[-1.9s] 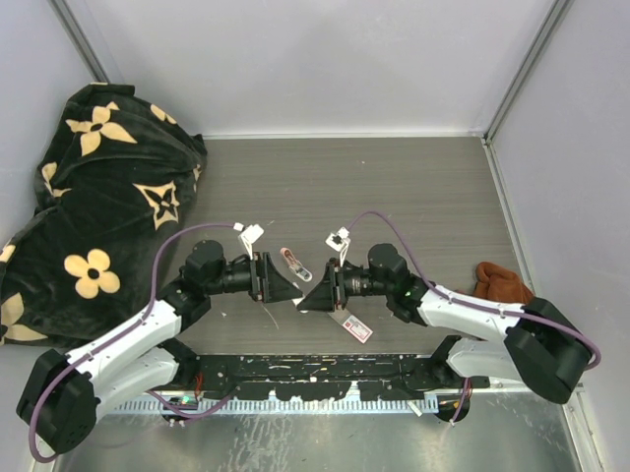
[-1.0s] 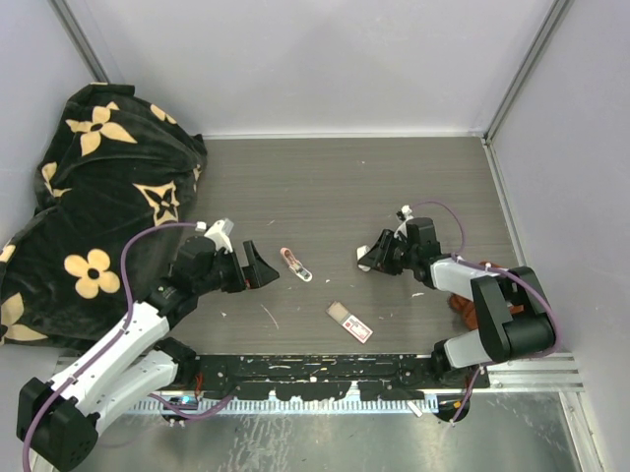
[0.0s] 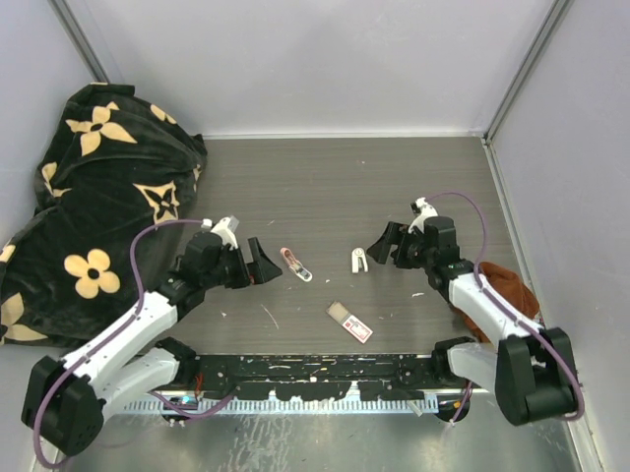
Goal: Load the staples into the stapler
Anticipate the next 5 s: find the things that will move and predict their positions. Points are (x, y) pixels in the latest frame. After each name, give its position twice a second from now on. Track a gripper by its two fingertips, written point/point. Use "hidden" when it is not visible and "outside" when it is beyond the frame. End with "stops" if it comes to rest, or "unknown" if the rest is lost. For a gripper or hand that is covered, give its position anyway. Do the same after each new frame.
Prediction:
pink mini stapler: (296, 265) (296, 265) (296, 265) (296, 265) (296, 265) (296, 265) (297, 265) (297, 264) (296, 264) (297, 270) (290, 280)
robot's left gripper: (254, 275)/(280, 270) (266, 251)/(289, 252) (280, 250)/(291, 252) (285, 252)/(295, 255) (287, 253)/(296, 256) (289, 261)/(298, 264) (270, 251)/(289, 255) (251, 266)/(277, 261) (249, 275)/(275, 266) (263, 282)/(282, 269) (275, 281)/(288, 270)
robot's right gripper: (368, 251)/(391, 254) (339, 278)/(359, 271) (327, 283)/(345, 275) (304, 277)/(318, 266) (301, 273)/(308, 267) (300, 271)/(307, 265) (299, 277)/(318, 260) (294, 265)/(312, 250) (297, 269)/(304, 263) (298, 278)/(304, 271) (289, 287)/(294, 279)

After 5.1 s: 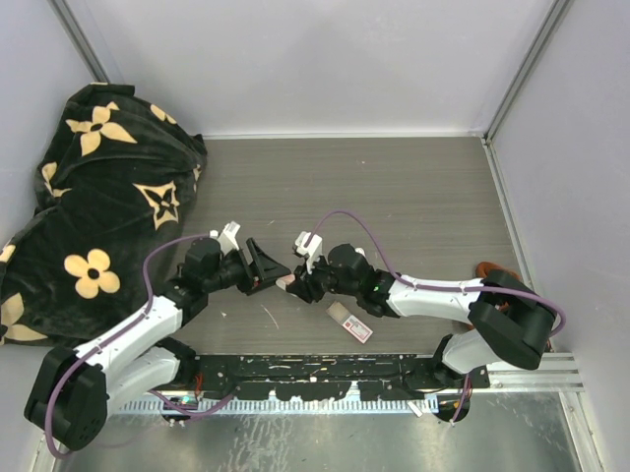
pink mini stapler: (288, 283) (287, 283) (287, 282) (285, 281) (294, 284) (300, 292) stops
robot's left gripper: (277, 280)/(288, 270) (281, 282)/(291, 273) (285, 280)/(292, 273) (287, 278)/(292, 272) (290, 281)/(295, 279) (299, 290)/(302, 291) stops
robot's right gripper: (287, 288)/(292, 280) (286, 287)/(291, 280) (286, 286)/(291, 278) (282, 290)/(294, 271) (293, 290)/(307, 270) (296, 309)/(300, 302) (294, 315)/(301, 300) (299, 311)/(302, 304) (297, 312)/(302, 301) stops

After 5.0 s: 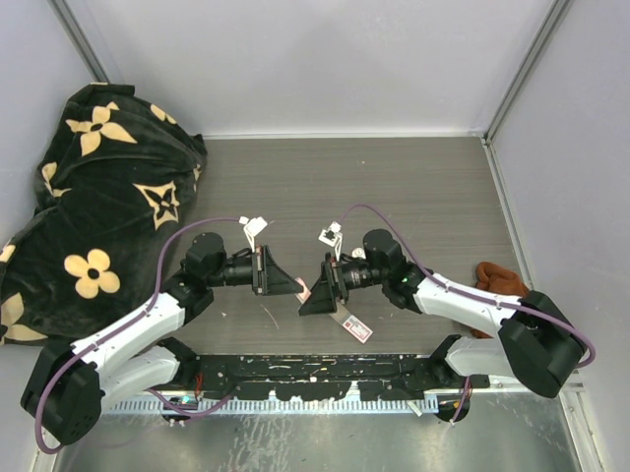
pink mini stapler: (303, 290) (305, 291) (302, 289) (297, 288) (287, 298) (282, 303) (280, 310) (286, 297) (292, 285) stops
robot's left gripper: (300, 287)/(302, 287) (301, 285)/(303, 286) (301, 286)/(302, 287) (297, 286)/(300, 284) (280, 295)/(285, 289) (277, 301)/(282, 295) (277, 309)/(283, 303) (278, 300)/(283, 295) (286, 282)/(288, 279) (290, 279)/(292, 276) (291, 283)/(291, 280)
robot's right gripper: (300, 310)/(305, 299) (307, 304)/(308, 295) (301, 306)/(301, 302) (296, 297)/(305, 289) (301, 294)/(318, 279) (294, 306)/(312, 290) (285, 319)/(305, 298) (282, 314)/(305, 291) (296, 311)/(309, 293) (301, 307)/(303, 296) (300, 311)/(298, 304)

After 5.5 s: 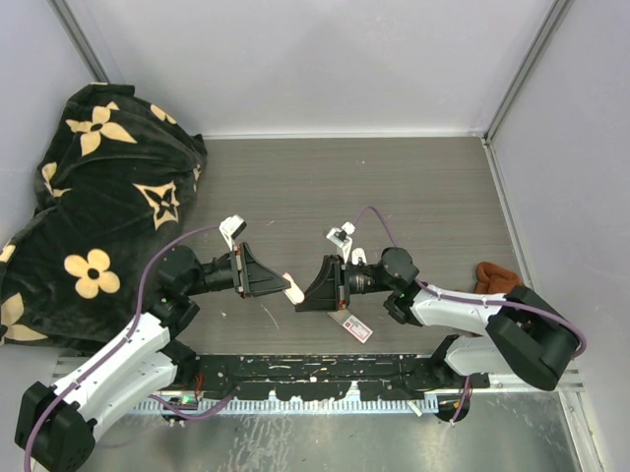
pink mini stapler: (293, 288) (292, 286) (292, 284) (292, 284) (289, 281) (299, 277) (327, 264) (350, 253) hidden (384, 262) (385, 262)
robot's left gripper: (291, 285)/(290, 283) (291, 286)/(290, 282) (291, 285)/(290, 283) (291, 285)/(291, 282) (290, 285)/(291, 283) (289, 287)/(291, 285) (286, 288)/(292, 284) (257, 287)/(279, 278) (250, 292)/(274, 283) (247, 296)/(272, 288) (239, 265)/(269, 260)
robot's right gripper: (295, 306)/(295, 304) (294, 303)/(293, 301) (295, 303)/(293, 298) (297, 306)/(291, 293) (287, 299)/(286, 296) (286, 301)/(288, 294) (293, 291)/(295, 289) (355, 263)/(364, 264) (380, 268)/(391, 268) (373, 267)/(399, 266) (371, 244)/(405, 242)

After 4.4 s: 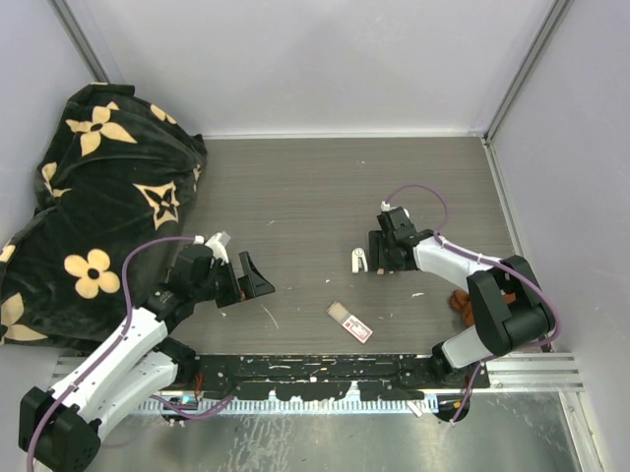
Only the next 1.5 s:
robot's left gripper: (248, 296)/(273, 287) (240, 273)/(268, 268) (193, 234)/(223, 223) (169, 246)/(197, 231)
robot's right gripper: (374, 267)/(397, 267) (373, 250)/(405, 249) (410, 214)/(441, 223) (450, 234)/(479, 251)

